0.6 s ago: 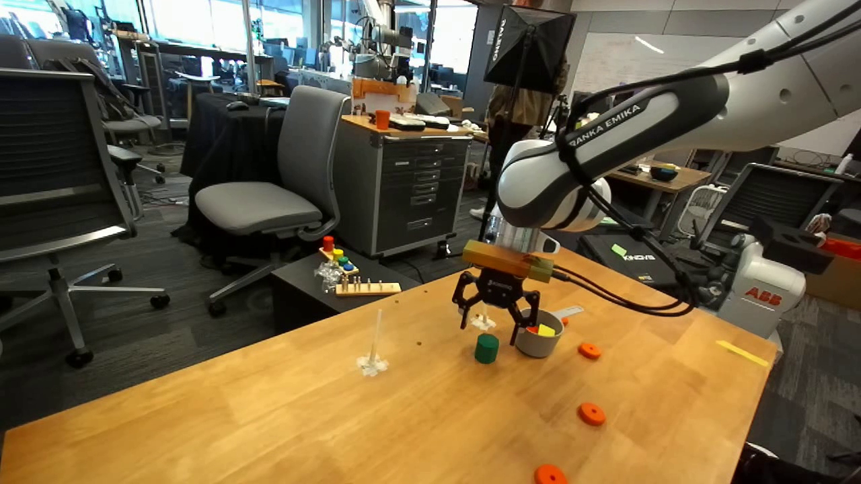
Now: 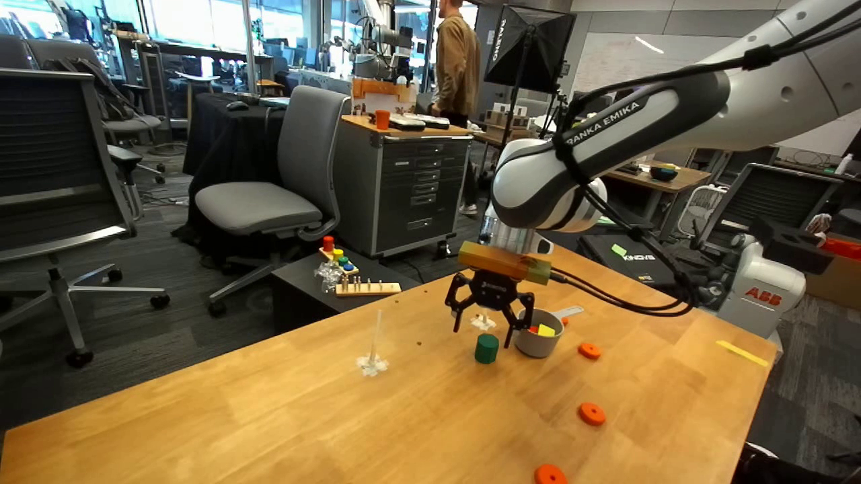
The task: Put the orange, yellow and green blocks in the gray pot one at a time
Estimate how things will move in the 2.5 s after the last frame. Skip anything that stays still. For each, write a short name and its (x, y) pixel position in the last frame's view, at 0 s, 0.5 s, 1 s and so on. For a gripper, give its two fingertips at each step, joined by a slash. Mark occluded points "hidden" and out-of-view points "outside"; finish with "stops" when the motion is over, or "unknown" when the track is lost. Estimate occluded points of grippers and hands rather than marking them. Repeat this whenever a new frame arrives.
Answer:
green cylinder block: (487, 348) (480, 345) (479, 336) (492, 314) (507, 297) (536, 306)
gripper: (506, 346)/(459, 332) (493, 349)/(470, 342) (491, 340)/(470, 334) (486, 303)/(465, 296) (520, 303)/(499, 294) (549, 313)/(528, 303)

